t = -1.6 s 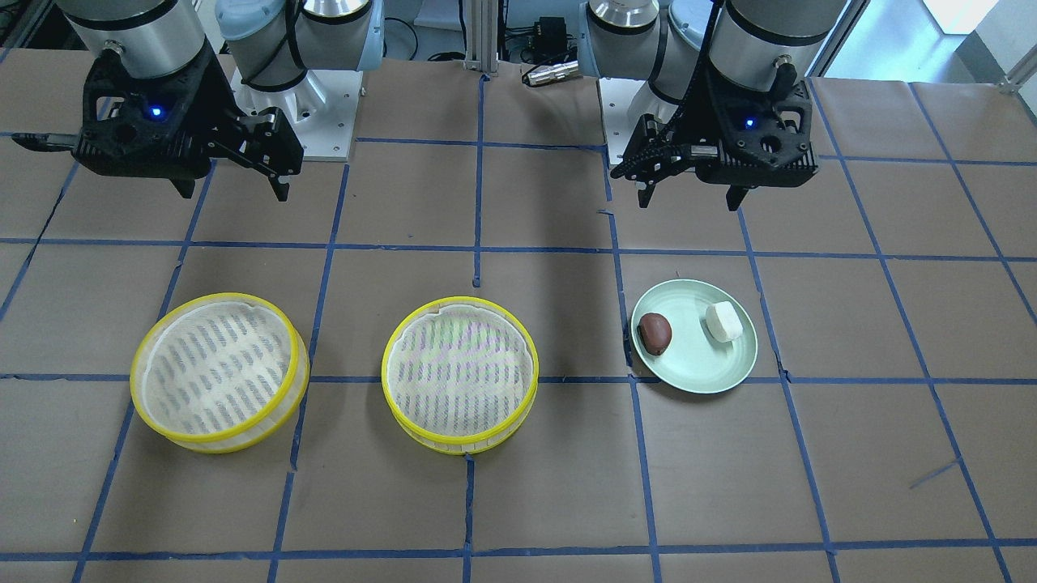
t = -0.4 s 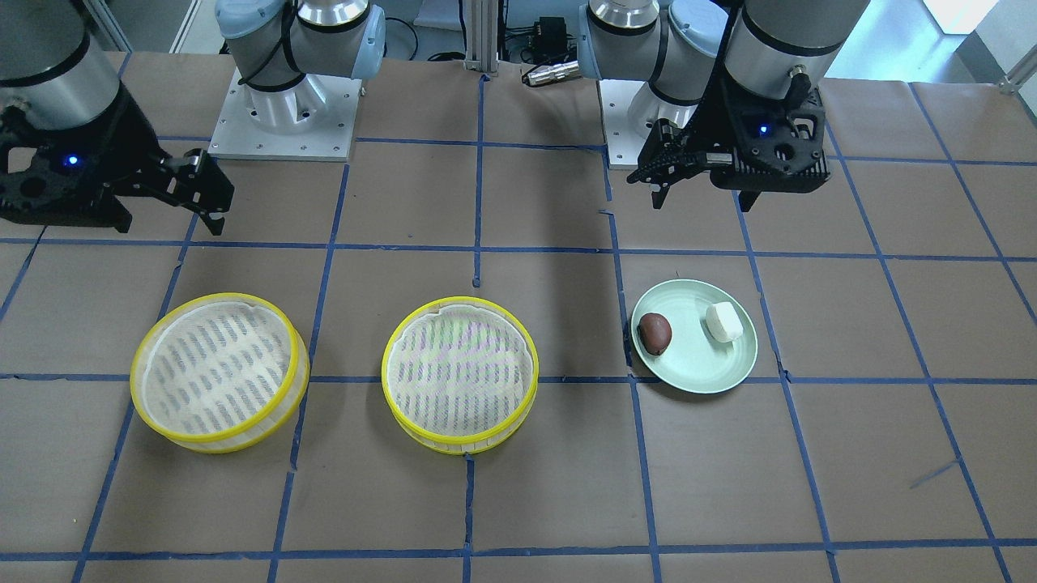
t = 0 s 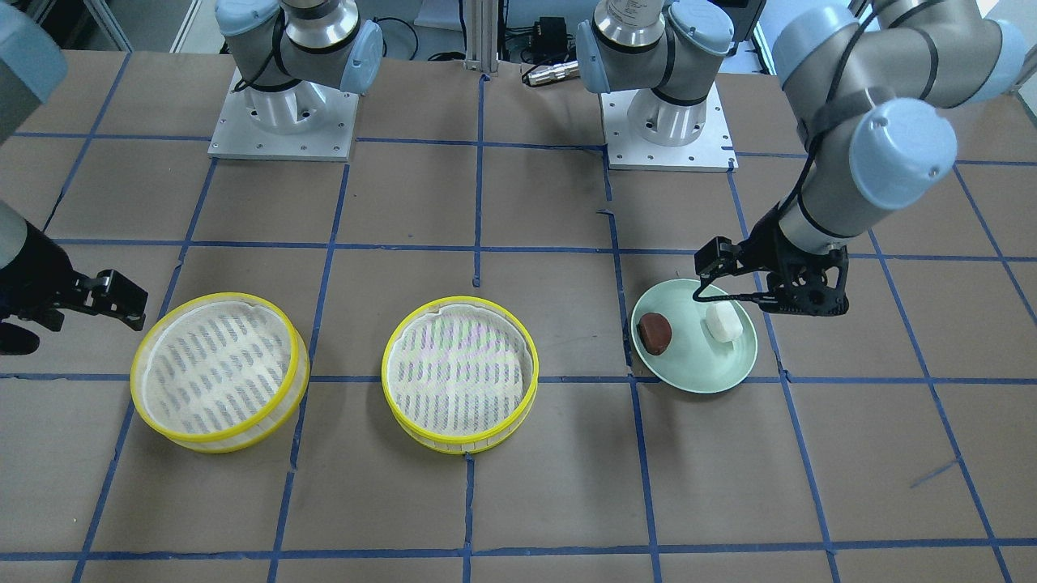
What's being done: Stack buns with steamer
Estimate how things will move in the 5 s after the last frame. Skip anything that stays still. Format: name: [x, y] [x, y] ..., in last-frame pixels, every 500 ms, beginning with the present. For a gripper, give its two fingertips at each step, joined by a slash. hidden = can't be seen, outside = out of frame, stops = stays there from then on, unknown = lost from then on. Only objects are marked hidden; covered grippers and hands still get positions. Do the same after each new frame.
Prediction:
yellow-rimmed steamer tray: [219, 371] [219, 371] [219, 371] [218, 371] [208, 369] [199, 367] [226, 363] [288, 358] [350, 352] [391, 351] [419, 352]
robot's left gripper: [764, 282]/[703, 279] [747, 306]/[700, 303] [735, 316]/[699, 314] [724, 322]/[719, 321] [604, 323]/[601, 323] [486, 347]/[480, 348] [495, 346]/[455, 354] [508, 346]/[460, 354] [617, 342]/[561, 343] [696, 324]/[640, 318] [690, 320]/[642, 315]
robot's right gripper: [143, 321]/[66, 322] [163, 350]/[97, 352] [182, 361]/[125, 363] [166, 364]/[138, 364] [148, 364]/[138, 364] [132, 365]/[126, 365] [113, 352]/[107, 352] [133, 343]/[126, 343] [238, 331]/[232, 330] [356, 318]/[351, 316] [384, 323]/[379, 321]

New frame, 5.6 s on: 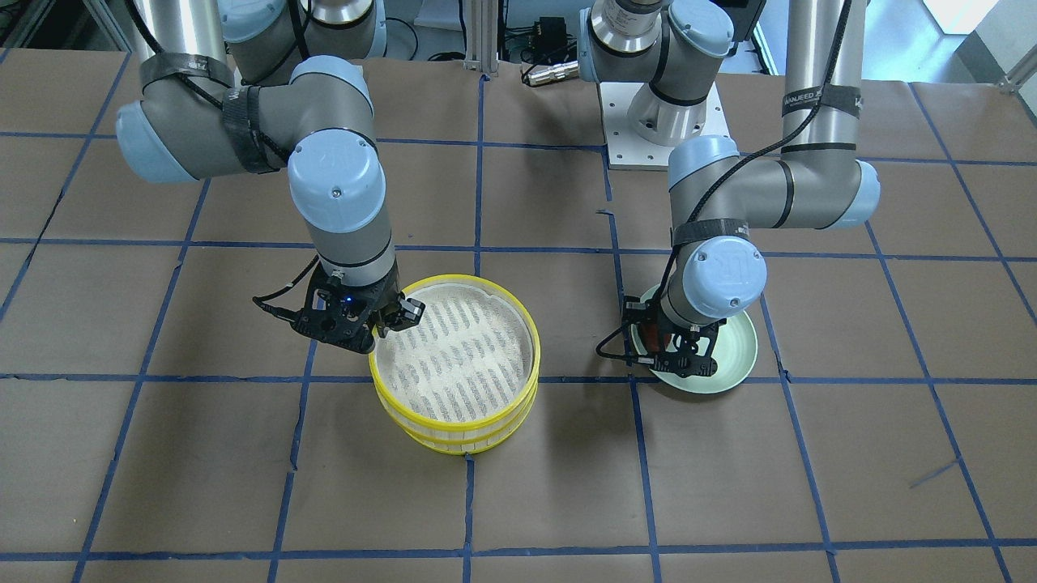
brown bun: [655, 332] [654, 332] [653, 336] [652, 339] [637, 344] [576, 356] [515, 367] [476, 373] [478, 371] stops
robot's left gripper: [680, 322]/[637, 318] [678, 323]/[639, 321] [671, 323]/[646, 322] [666, 325]/[661, 324] [634, 328]/[630, 328] [539, 323]/[536, 325] [492, 337]/[486, 340] [518, 328]/[477, 345] [599, 278]/[540, 289] [683, 193]/[609, 200] [700, 179]/[623, 177]
robot's right gripper: [384, 329]/[379, 327] [389, 328]/[384, 327] [391, 329]/[386, 327] [388, 329]/[383, 327] [400, 332]/[366, 322] [330, 304]/[277, 294] [283, 190]/[221, 184] [284, 175]/[219, 172] [289, 173]/[204, 173] stops

